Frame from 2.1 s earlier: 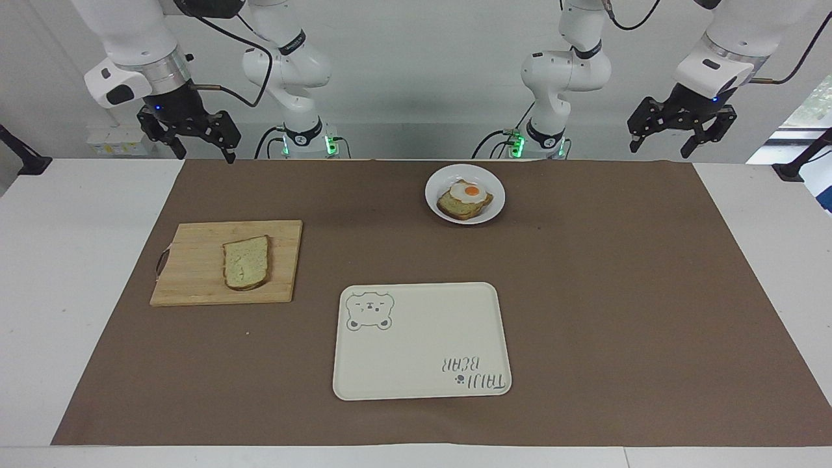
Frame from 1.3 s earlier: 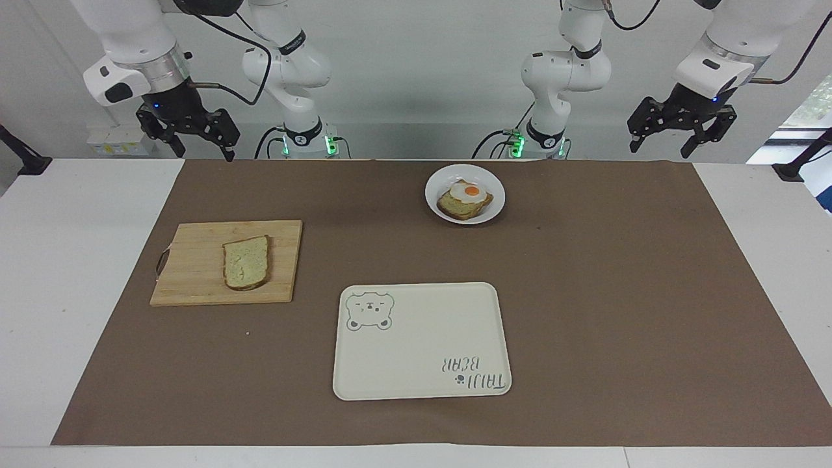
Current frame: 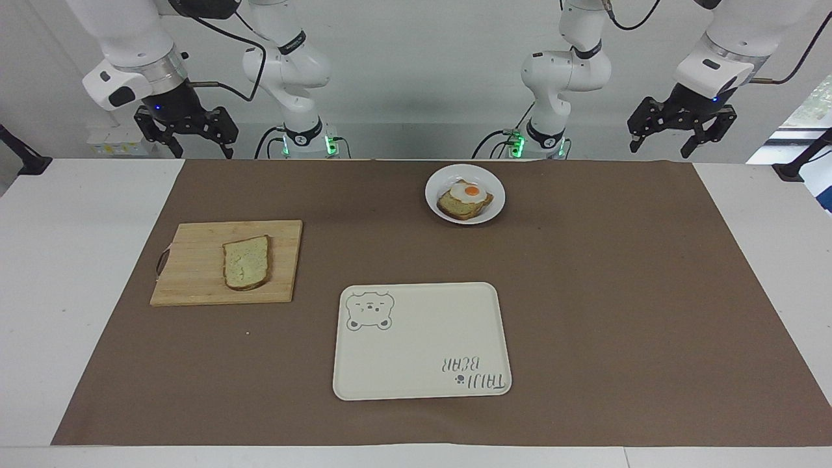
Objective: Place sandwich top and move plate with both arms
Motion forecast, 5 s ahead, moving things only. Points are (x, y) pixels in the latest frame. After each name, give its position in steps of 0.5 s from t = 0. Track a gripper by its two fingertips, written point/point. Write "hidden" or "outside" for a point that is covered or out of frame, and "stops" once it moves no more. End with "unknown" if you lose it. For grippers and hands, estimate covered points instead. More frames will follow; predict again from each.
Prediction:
plain bread slice: (246, 263) (246, 263) (246, 263) (246, 263) (246, 263) (246, 263) (247, 263) (248, 261) (266, 253) (297, 242) (362, 235)
robot's right gripper: (181, 154)/(228, 155) (165, 164)/(213, 162) (170, 194)/(215, 192) (186, 228)/(226, 224) (192, 246)/(229, 240) (213, 259)/(237, 254) (224, 259)/(232, 257) (229, 255)/(231, 254) (233, 243)/(235, 243) (275, 235)/(277, 234) (340, 230)/(342, 229)

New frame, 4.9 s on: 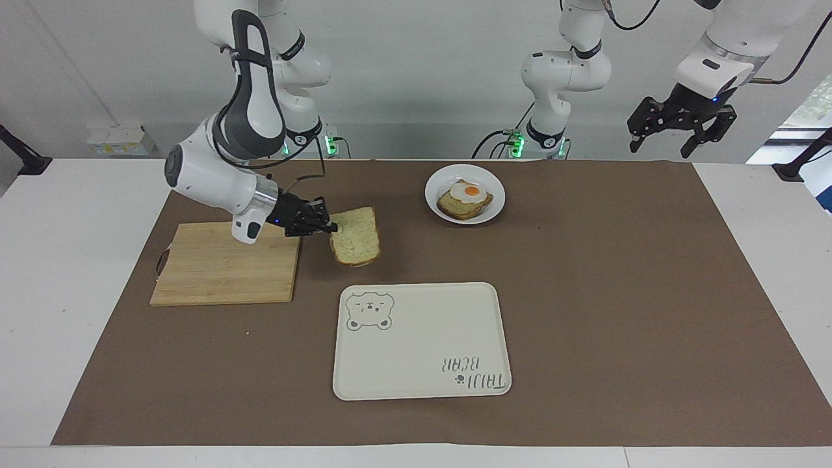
plain bread slice: (355, 235) (417, 229) (452, 206) (463, 198) stops
robot's left gripper: (636, 148)/(683, 153) (636, 148)/(683, 153) (636, 148)/(683, 153) (636, 148)/(683, 153) (636, 148)/(683, 153) (636, 148)/(683, 153) (634, 148)/(682, 153) (628, 148)/(675, 153) (599, 159)/(640, 169) (550, 175)/(583, 191) (523, 183)/(549, 198)
robot's right gripper: (333, 230)/(334, 229) (397, 220)/(399, 219) (436, 194)/(438, 193) (447, 189)/(448, 188) (437, 192)/(459, 184) (425, 201)/(455, 187) (378, 211)/(413, 195) (291, 209)/(333, 201) (218, 191)/(263, 190) (188, 163)/(235, 166) (190, 164)/(237, 166)

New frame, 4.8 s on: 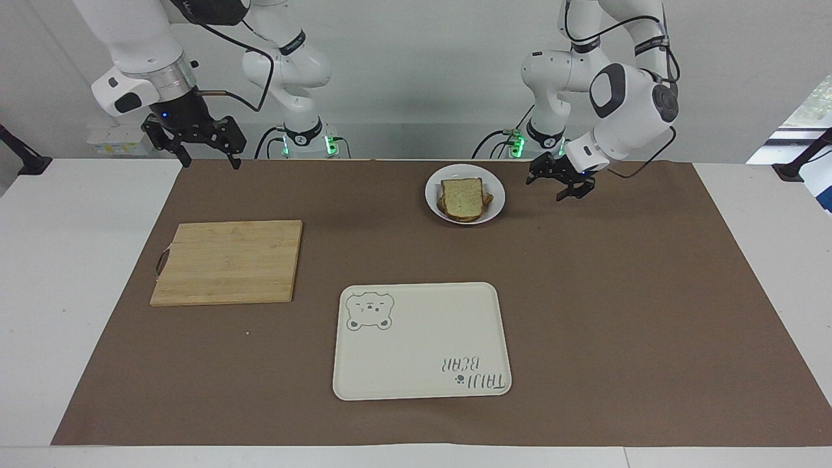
plain bread slice: (463, 198) (463, 198) (463, 198) (459, 195) (457, 195) (461, 207) (469, 224) (471, 255) (453, 316) (436, 350) (427, 353)
white round plate: (465, 194) (465, 194) (465, 194) (461, 192) (461, 191) (468, 201) (475, 218) (474, 248) (454, 305) (437, 339) (430, 342)
toast with fried egg: (464, 200) (464, 200) (464, 200) (461, 198) (460, 199) (467, 210) (475, 227) (475, 258) (456, 317) (438, 348) (431, 350)
robot's left gripper: (529, 183)/(557, 198) (510, 184)/(535, 199) (489, 185)/(511, 198) (496, 191)/(499, 193) (495, 190)/(497, 191) (510, 195)/(511, 196) (518, 207)/(518, 208) (530, 228)/(530, 230) (502, 286)/(502, 287) (483, 318)/(483, 318) (474, 319)/(475, 320)

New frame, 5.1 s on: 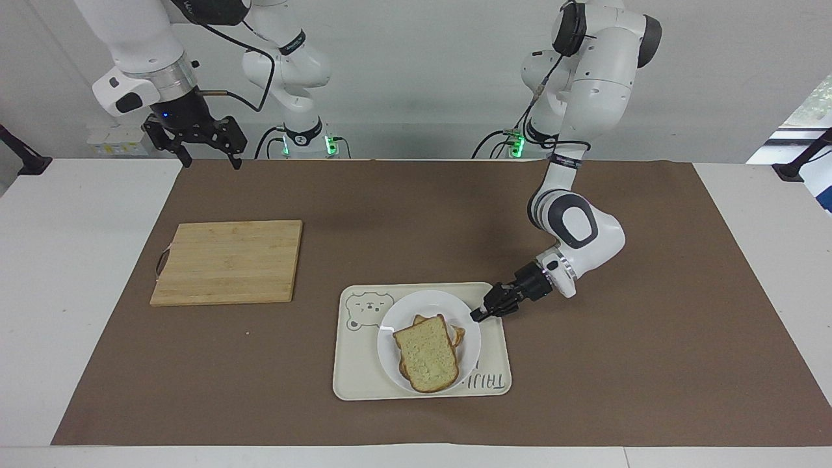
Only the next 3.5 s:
robot's left gripper: (474, 319)/(475, 320) (487, 314)/(500, 325) (526, 294)/(547, 309) (589, 239)/(629, 255) (648, 183)/(697, 193) (656, 165)/(706, 172) (663, 149)/(712, 155) (660, 148)/(709, 154)

